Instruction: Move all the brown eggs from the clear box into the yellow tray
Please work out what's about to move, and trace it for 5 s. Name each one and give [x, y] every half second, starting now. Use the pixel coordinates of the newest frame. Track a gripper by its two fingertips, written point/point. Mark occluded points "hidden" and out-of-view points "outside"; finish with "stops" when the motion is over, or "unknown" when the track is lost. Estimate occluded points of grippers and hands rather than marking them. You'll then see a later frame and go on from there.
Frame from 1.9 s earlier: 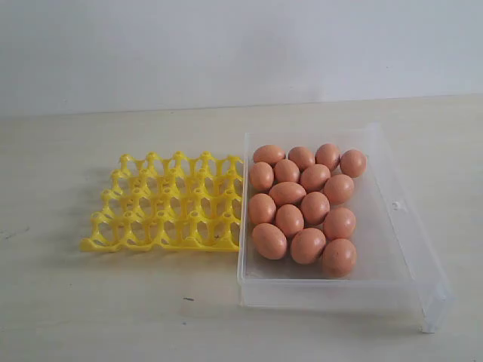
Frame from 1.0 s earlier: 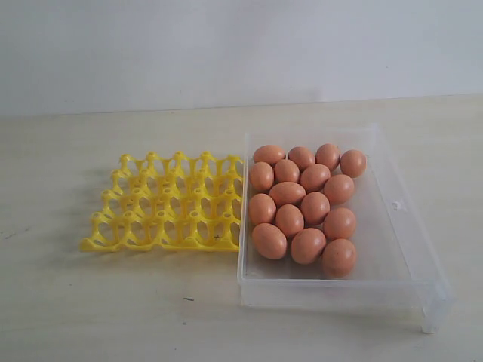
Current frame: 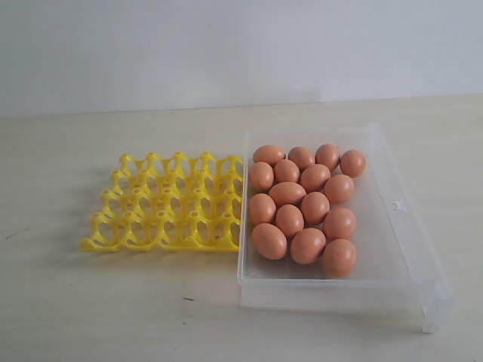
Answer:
robot's right gripper: outside outside [312, 193]/[345, 179] [268, 240]/[295, 226] [246, 218]/[276, 202] [249, 233]/[277, 216] [253, 238]/[278, 222] [251, 239]/[275, 223] [260, 207]/[261, 206] [251, 225]/[278, 206] [253, 253]/[281, 233]

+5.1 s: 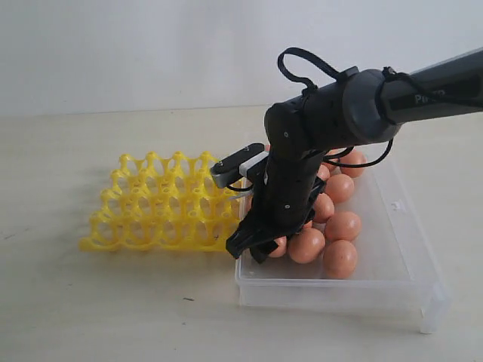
brown egg: [272, 241] [270, 237] hidden [133, 69] [107, 107] [123, 129] [124, 127] [127, 133] [126, 155] [126, 160] [126, 160]
robot's right gripper: [254, 258]/[282, 236] [251, 249]/[275, 231] [227, 125]/[260, 114] [105, 82]/[143, 75] [82, 116]/[113, 107] [112, 142]/[140, 133] [105, 133]/[132, 125] [112, 137]/[140, 128] [112, 138]/[143, 128] [157, 97]/[158, 97] [252, 132]/[281, 120]

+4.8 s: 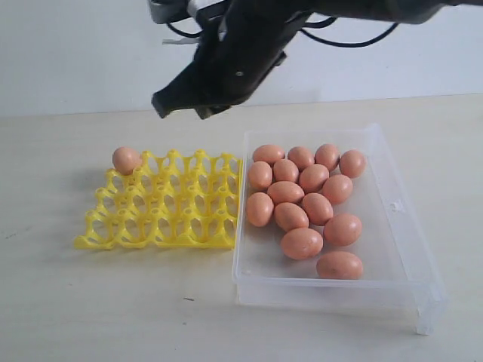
brown egg: [317, 208] [317, 208] [317, 206] [318, 205] [317, 204] [314, 189] [267, 100] hidden hidden hidden hidden
brown egg: [343, 229] [341, 228] [339, 227] [339, 227] [337, 226] [330, 221] [318, 213] stops
robot's right gripper: [202, 112]/[208, 110] [289, 174]/[323, 163] [295, 208]/[326, 198] [299, 192]/[329, 184] [296, 205]/[326, 196] [293, 197]/[320, 189] [251, 75]/[284, 72] [150, 106]/[181, 101] [130, 113]/[159, 108] [136, 139]/[164, 133] [132, 136]/[160, 130]

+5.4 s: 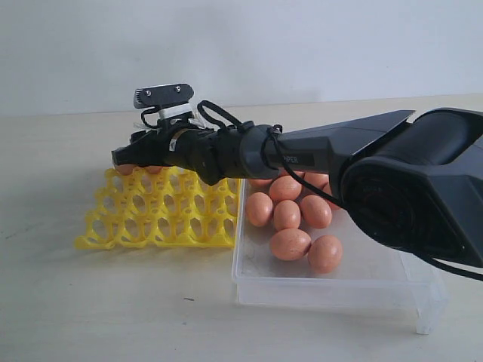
brown egg: [316, 212] [316, 212] [316, 212] [316, 212] [316, 211] [308, 187] [268, 136] [205, 101] hidden hidden hidden
robot's right gripper: [134, 144]/[163, 138] [130, 126]/[160, 119] [240, 127]/[240, 127] [299, 198]/[329, 190] [294, 209]/[323, 201] [292, 210]/[320, 202] [236, 76]/[270, 73] [170, 100]/[201, 95] [140, 112]/[170, 108] [147, 134]/[175, 127] [160, 131]/[187, 125]

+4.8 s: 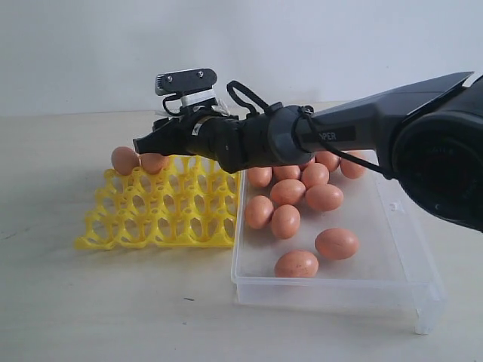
brown egg: [315, 176] [315, 176] [315, 176] [315, 176] [315, 176] [315, 176] [315, 176] [314, 176] [310, 173] [300, 160] [254, 87]
robot's right gripper: [156, 131]/[183, 124] [160, 137]/[188, 130] [163, 147]/[187, 142] [213, 92]/[214, 92] [309, 168]/[343, 166] [296, 163]/[331, 163] [305, 150]/[338, 153] [299, 175]/[330, 180] [293, 162]/[322, 168] [294, 163]/[323, 165] [248, 50]/[281, 54]

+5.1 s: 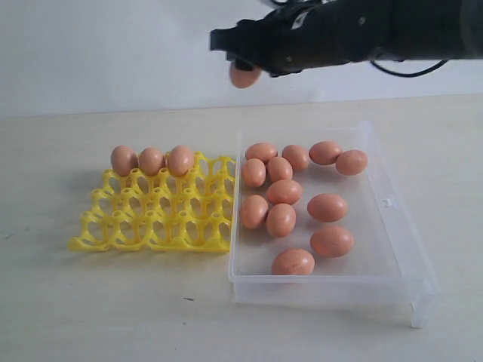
brown egg: [245, 72] [157, 128] [191, 133] [205, 155] [207, 157] [209, 157] [209, 159] stops
robot's right gripper: [219, 55]/[253, 57] [141, 113]/[175, 108] [177, 117]/[208, 114] [191, 143]/[219, 138] [193, 144]/[221, 140] [195, 144]/[222, 139] [195, 144]/[223, 139] [191, 145]/[226, 138] [193, 94]/[207, 91] [304, 121]/[319, 117] [292, 176]/[329, 171]

